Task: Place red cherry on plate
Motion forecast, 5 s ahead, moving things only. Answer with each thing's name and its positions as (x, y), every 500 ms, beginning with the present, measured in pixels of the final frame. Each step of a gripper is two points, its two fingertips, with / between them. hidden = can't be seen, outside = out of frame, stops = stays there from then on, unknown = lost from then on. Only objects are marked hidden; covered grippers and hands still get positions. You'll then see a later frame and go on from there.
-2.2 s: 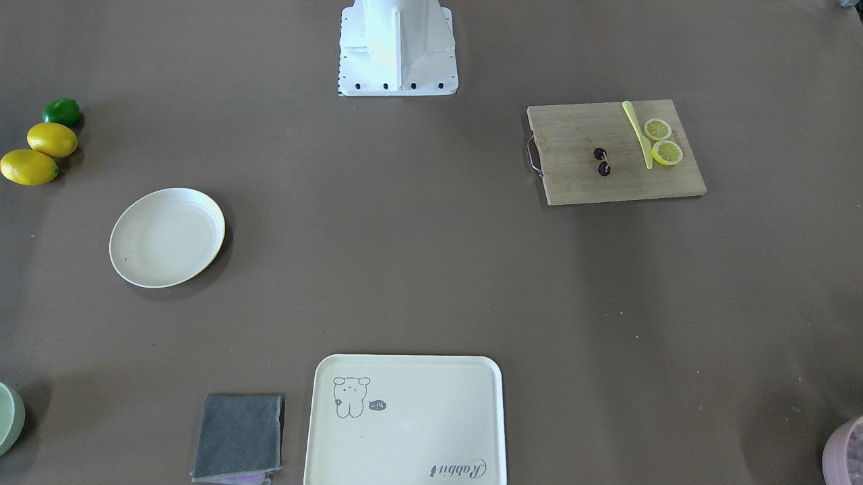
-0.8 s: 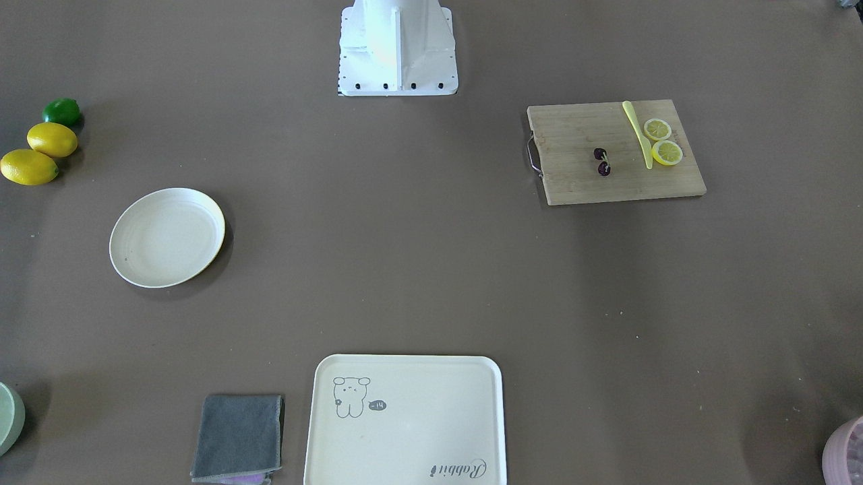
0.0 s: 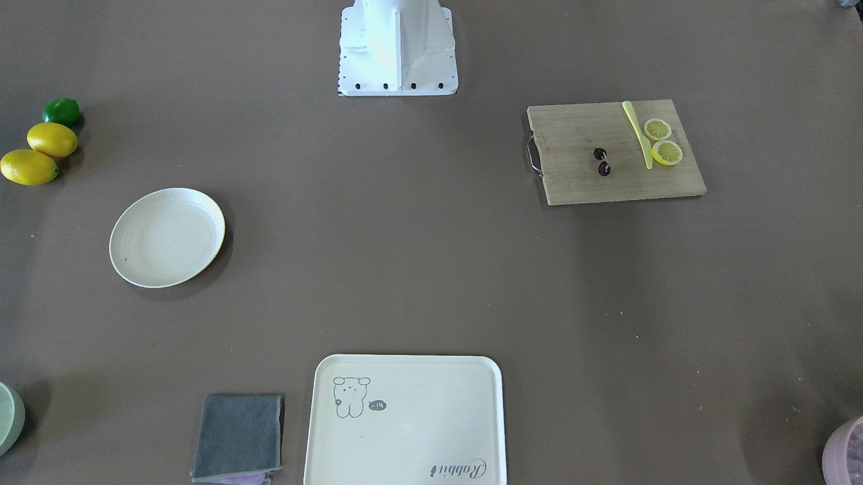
white round plate: (167, 237) (167, 237) (167, 237) (167, 237) (167, 237) (167, 237) (167, 237) (167, 237) (171, 231) (204, 224) (268, 216)
robot's right gripper: outside outside outside outside (4, 274)/outside (102, 259)/(51, 276) (136, 249)/(89, 267) (131, 251)/(105, 260) (119, 250)/(115, 252) (135, 232)/(132, 233) (188, 225)/(186, 226)

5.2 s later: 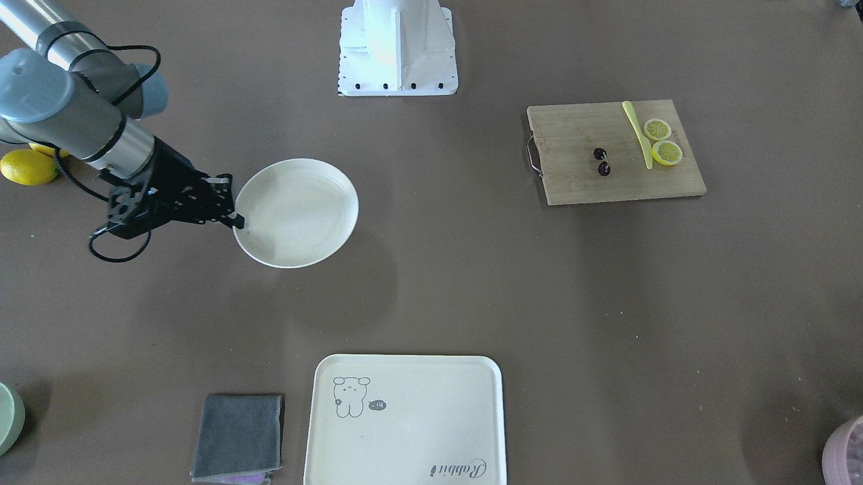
white round plate: (295, 213) (353, 218) (406, 223) (409, 229) stops
robot's left gripper: outside outside outside outside outside outside (830, 253)/(775, 242) (692, 212)/(643, 211) (644, 169)/(598, 170) (636, 156)/(595, 157) (620, 155)/(593, 155)
robot's right gripper: (240, 226)/(238, 226) (338, 220)/(336, 221) (360, 228)/(358, 228) (360, 231)/(358, 232) (376, 231)/(346, 236) (341, 245)/(293, 251) (251, 272)/(202, 278) (162, 290)/(109, 295) (131, 293)/(78, 298) (125, 293)/(71, 299) (124, 294)/(71, 300)

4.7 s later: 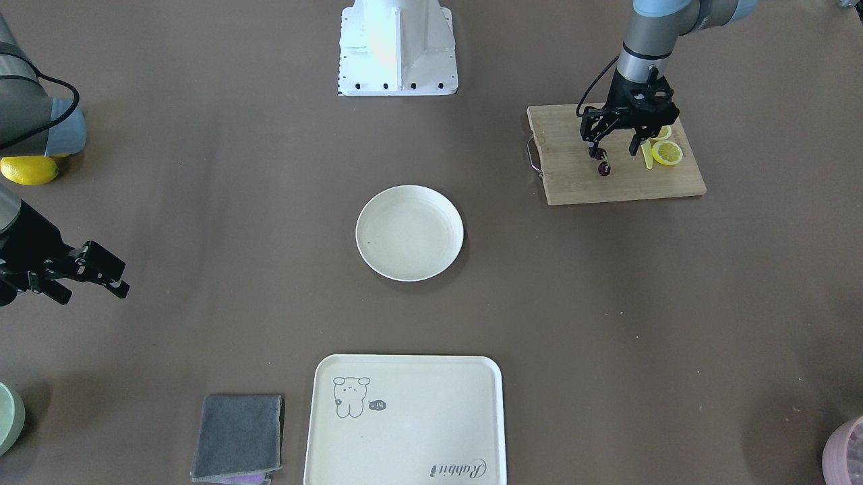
pair of dark red cherries: (603, 162) (603, 162) (603, 162) (608, 169) (619, 182) (625, 195) (536, 217) (474, 227) (415, 236) stops
robot's left gripper: (631, 154)/(593, 155) (613, 157)/(597, 157) (612, 159)/(598, 159) (608, 162)/(607, 162) (635, 172)/(634, 172) (636, 190)/(635, 190) (546, 211)/(545, 211) (449, 219)/(447, 219) (420, 230)/(419, 230) (423, 225)/(410, 226) (452, 213)/(406, 213)

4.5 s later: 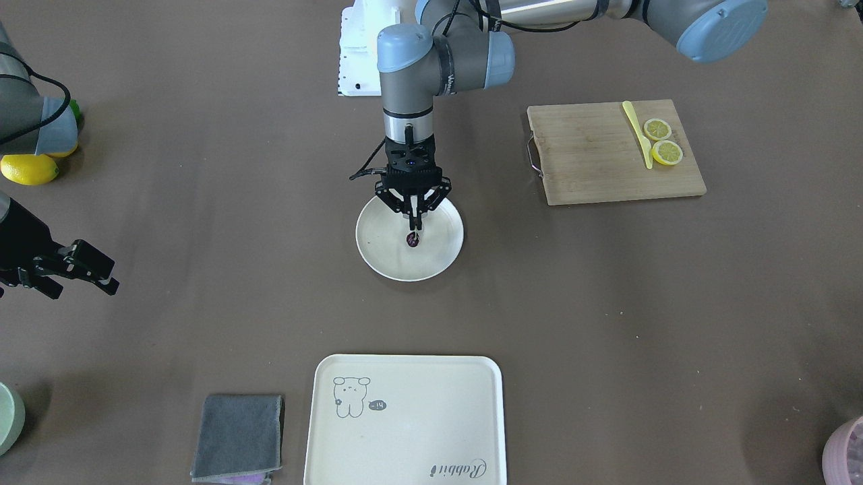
robot's left gripper: (424, 225)/(411, 226) (455, 212)/(407, 212) (587, 255)/(526, 249) (726, 295)/(658, 292) outside/(804, 280) outside outside outside outside stops
robot's right gripper: (115, 290)/(62, 294) (114, 289)/(62, 293) (75, 293)/(19, 295) outside outside outside stops

